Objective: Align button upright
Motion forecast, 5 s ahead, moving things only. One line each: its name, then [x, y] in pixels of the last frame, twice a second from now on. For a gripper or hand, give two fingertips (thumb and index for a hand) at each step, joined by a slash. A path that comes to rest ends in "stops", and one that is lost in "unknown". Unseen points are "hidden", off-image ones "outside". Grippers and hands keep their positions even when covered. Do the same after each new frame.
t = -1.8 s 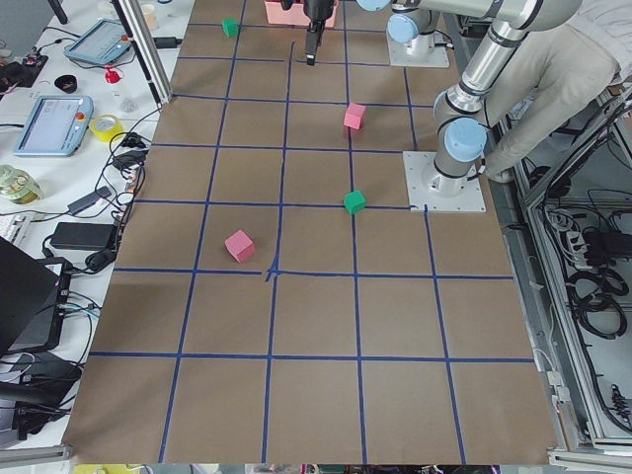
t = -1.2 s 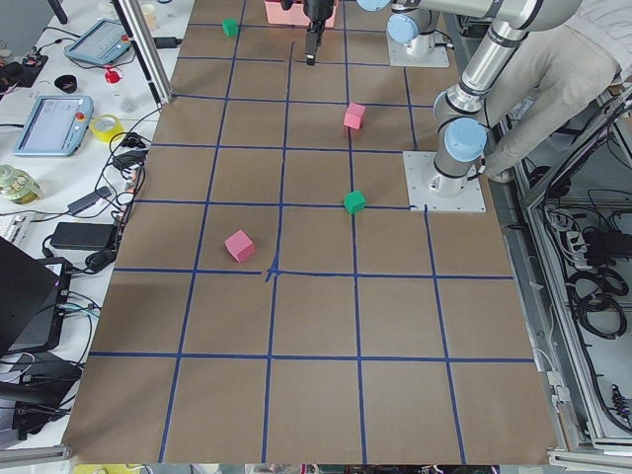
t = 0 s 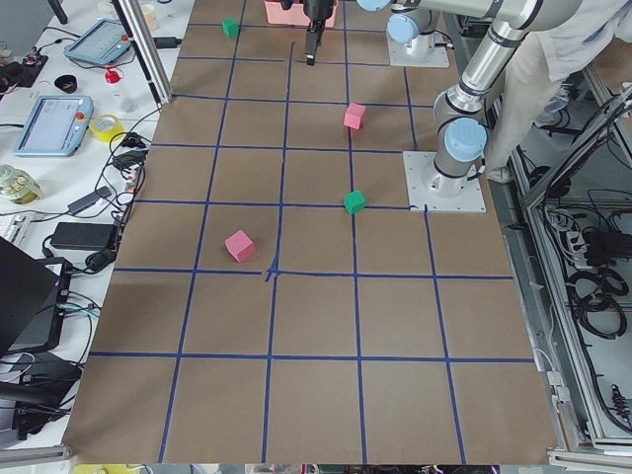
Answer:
yellow-capped push button: hidden hidden hidden hidden hidden hidden hidden hidden [283, 73] [285, 83] [288, 97]
hand on the left: outside outside [606, 0]/[609, 7] [610, 1]/[614, 9] [617, 3]/[623, 12] [617, 13]/[624, 25] [600, 41]/[610, 61] outside outside outside outside
robot's right gripper: outside [300, 0]/outside [300, 0]/outside outside outside outside outside [268, 14]/[268, 7] [271, 59]/[273, 53] [274, 89]/[276, 83] [277, 97]/[277, 90]

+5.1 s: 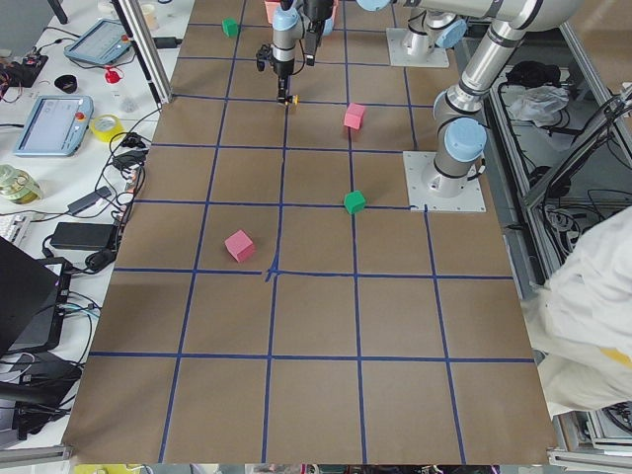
robot's left gripper: [310, 67]/[316, 48] [310, 67]/[316, 49] [307, 66]/[313, 49] [303, 71]/[309, 53] [305, 77]/[308, 59] [309, 75]/[309, 57] [307, 84]/[307, 66] [303, 93]/[303, 76] [299, 100]/[299, 83] [297, 105]/[297, 89] [298, 109]/[298, 96]
robot's right gripper: [277, 97]/[278, 90] [280, 98]/[280, 91] [281, 99]/[281, 92] [283, 99]/[284, 88] [283, 82]/[283, 66] [282, 30]/[282, 14] outside stops

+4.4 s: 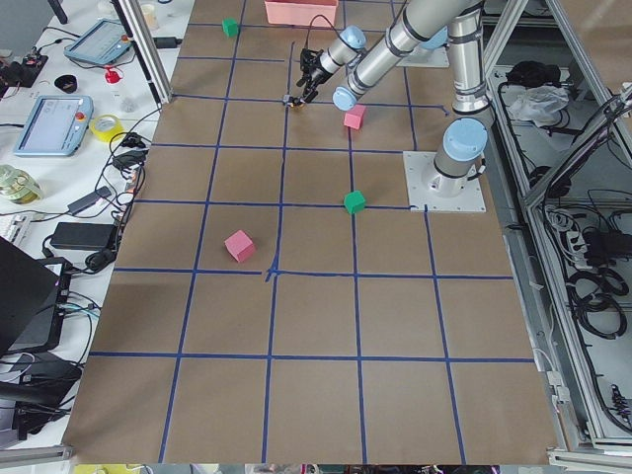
yellow-capped push button: [293, 101] [293, 101] [293, 101] [292, 90] [291, 78] hidden hidden hidden hidden hidden hidden
robot's left gripper: [297, 105]/[297, 88] [299, 109]/[299, 94] [296, 107]/[297, 100] [290, 97]/[291, 90] [295, 80]/[294, 73] [308, 67]/[302, 61] [300, 68]/[291, 65] [297, 78]/[288, 76] [295, 86]/[286, 83] [294, 92]/[285, 89] [296, 80]/[275, 73]

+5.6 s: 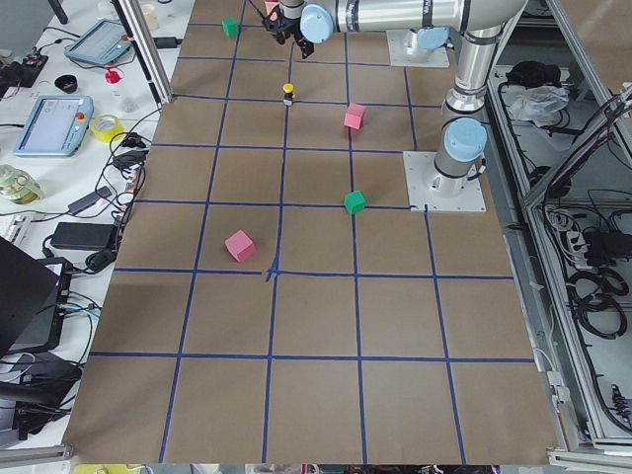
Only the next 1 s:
robot's left gripper: [305, 58]/[289, 40] [316, 57]/[311, 37] [313, 56]/[314, 35]

